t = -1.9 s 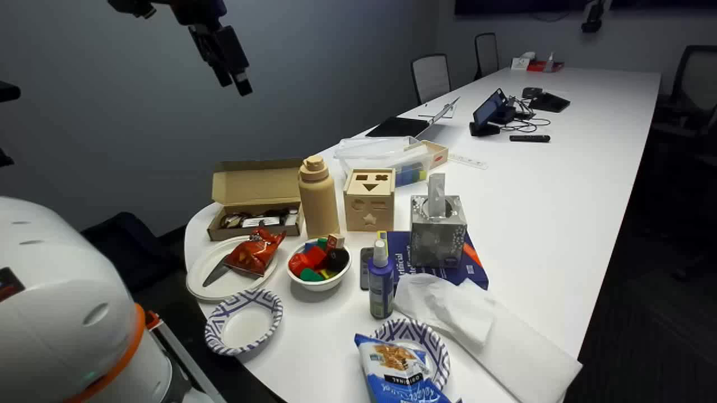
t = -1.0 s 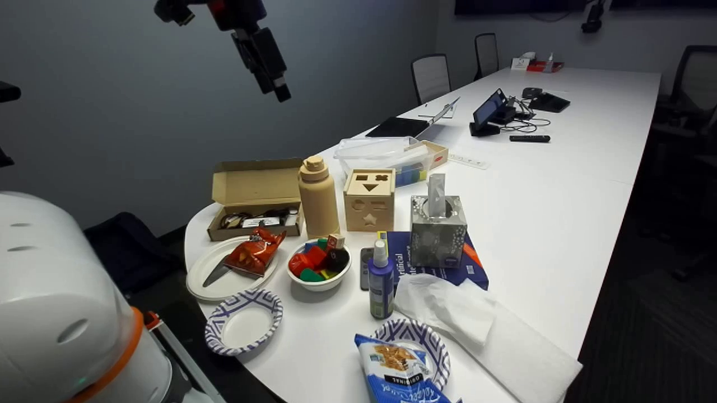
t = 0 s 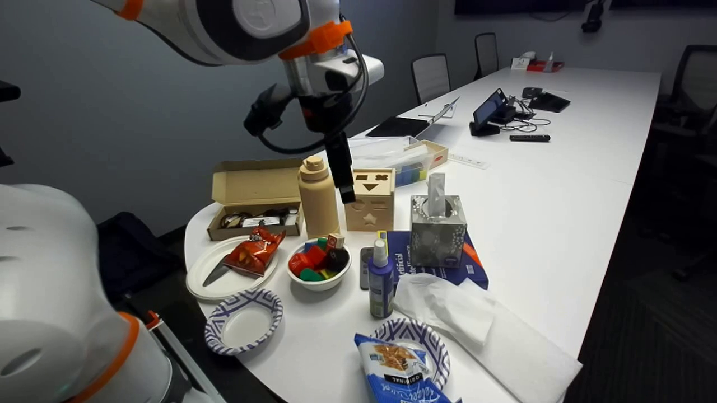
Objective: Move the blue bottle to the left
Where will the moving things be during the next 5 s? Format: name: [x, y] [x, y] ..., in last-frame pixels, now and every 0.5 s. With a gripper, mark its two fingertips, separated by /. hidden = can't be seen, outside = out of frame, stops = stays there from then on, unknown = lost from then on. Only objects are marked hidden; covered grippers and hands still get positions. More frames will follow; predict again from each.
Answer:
blue spray bottle: [381, 283] [381, 283] [381, 283] [381, 283] [381, 283] [381, 283] [381, 283] [382, 283] [379, 283] [374, 266] [371, 249]
gripper: [351, 201]/[345, 176] [366, 227]/[362, 198] [372, 246]/[369, 216] [376, 255]/[374, 224] [378, 258]/[376, 227] [381, 258]/[379, 227] [382, 258]/[381, 237] [385, 252]/[384, 244] [384, 252]/[384, 244] [376, 231]/[376, 224] [373, 214]/[373, 207]

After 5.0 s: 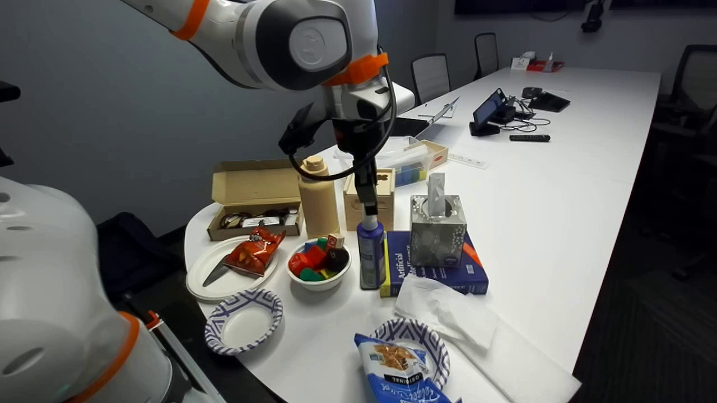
blue spray bottle: [371, 249] [366, 240] [356, 235] [350, 220] [351, 201] [361, 210] [350, 225] [355, 266] [361, 273] [351, 275] [351, 275]
gripper: [373, 214]/[373, 207] [367, 206]/[368, 198] [357, 198]/[358, 190] [350, 183]/[350, 175] [349, 152]/[350, 146] [358, 157]/[359, 152] [350, 178]/[352, 172] [351, 182]/[354, 175] [352, 189]/[355, 182] [361, 224]/[365, 215] [379, 261]/[382, 252]

